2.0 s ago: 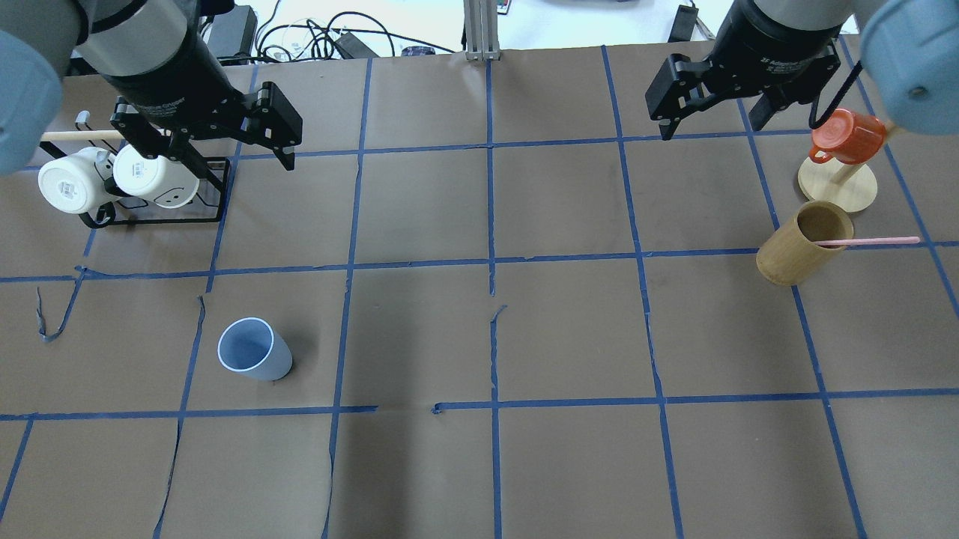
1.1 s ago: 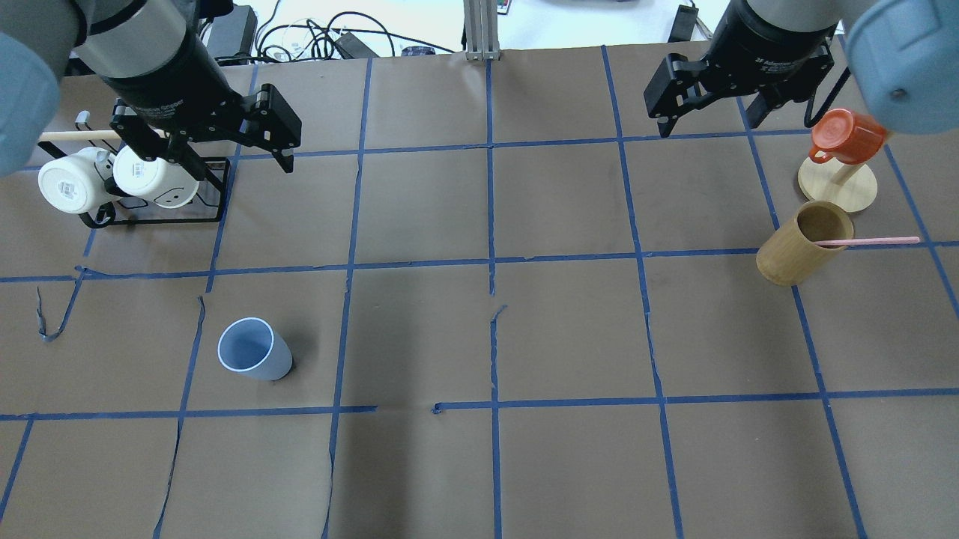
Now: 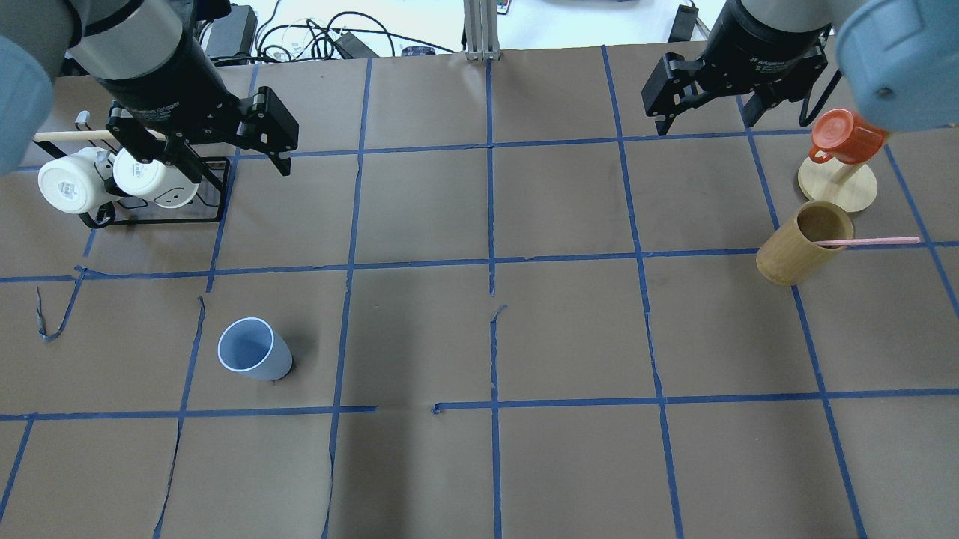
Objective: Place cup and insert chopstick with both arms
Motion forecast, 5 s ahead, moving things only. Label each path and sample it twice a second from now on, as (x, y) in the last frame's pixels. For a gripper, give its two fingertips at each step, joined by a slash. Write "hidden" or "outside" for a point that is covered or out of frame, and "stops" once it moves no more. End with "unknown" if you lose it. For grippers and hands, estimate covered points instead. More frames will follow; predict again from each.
light blue cup: (255, 350) (255, 350) (255, 350) (255, 350) (260, 340) (278, 303) (316, 256) (397, 209) (470, 196) (485, 202) (490, 201)
robot's left gripper: (204, 176)/(285, 169) (205, 182)/(285, 175) (223, 246)/(292, 244) (243, 326)/(302, 323) (259, 347)/(295, 348) (275, 320)/(278, 320) (333, 245)/(336, 244) (428, 184)/(431, 183) (489, 185)/(492, 185) (490, 194)/(510, 191) (448, 151)/(502, 141)
robot's right gripper: (663, 128)/(742, 121) (664, 128)/(744, 120) (702, 131)/(782, 125) (768, 175)/(841, 161) (825, 216)/(893, 203) (850, 239)/(913, 223) (869, 253)/(921, 236) (871, 259)/(912, 244) (878, 258)/(903, 249) (886, 254)/(895, 251) (893, 247)/(899, 244)

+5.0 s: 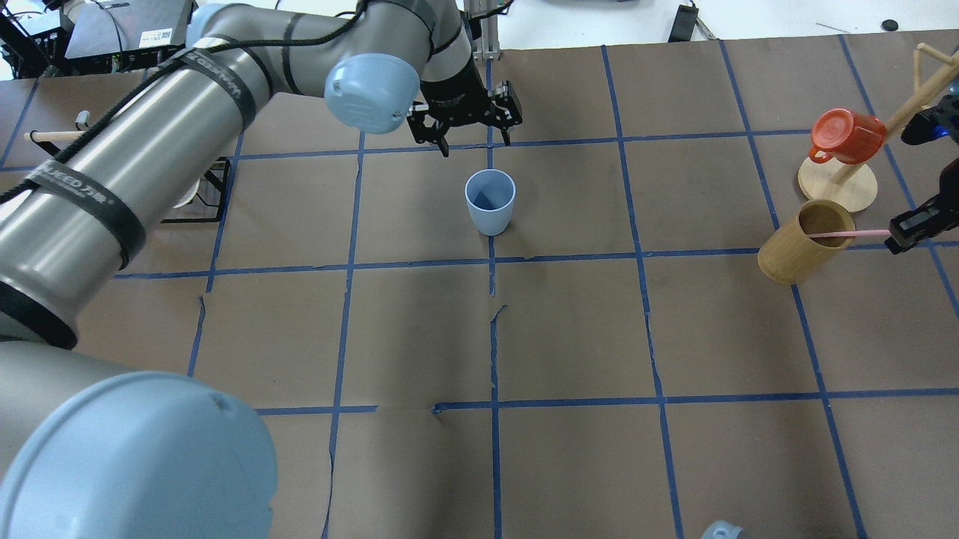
pink chopstick: (854, 234) (862, 208) (869, 183) (753, 171) (635, 165) (553, 156) (521, 152) (499, 175) (494, 193) (494, 198) (494, 202)
robot's left gripper: (448, 151)/(502, 141) (364, 114)/(428, 100) (308, 172)/(378, 163) (257, 195)/(330, 187) (240, 199)/(318, 191) (240, 193)/(317, 184) stops
robot's right gripper: (893, 247)/(899, 244) (910, 219)/(915, 217) (927, 190)/(934, 188) (816, 166)/(825, 165) (635, 177)/(644, 177) (559, 158)/(567, 157) (527, 154)/(534, 154) (502, 175)/(509, 174) (498, 189)/(505, 189) (495, 194)/(502, 194) (491, 199)/(505, 197)

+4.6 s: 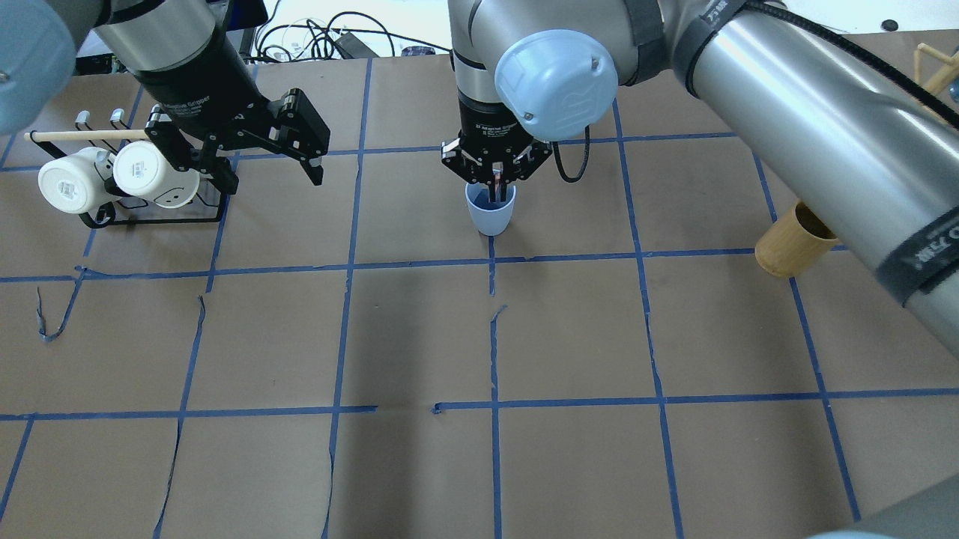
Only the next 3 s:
robot's right gripper: (495, 196)/(502, 196) (487, 198)/(508, 196) (473, 185)/(518, 182) (544, 126)/(598, 116) (656, 134)/(727, 118) (672, 137)/(747, 121) (675, 125)/(751, 109)

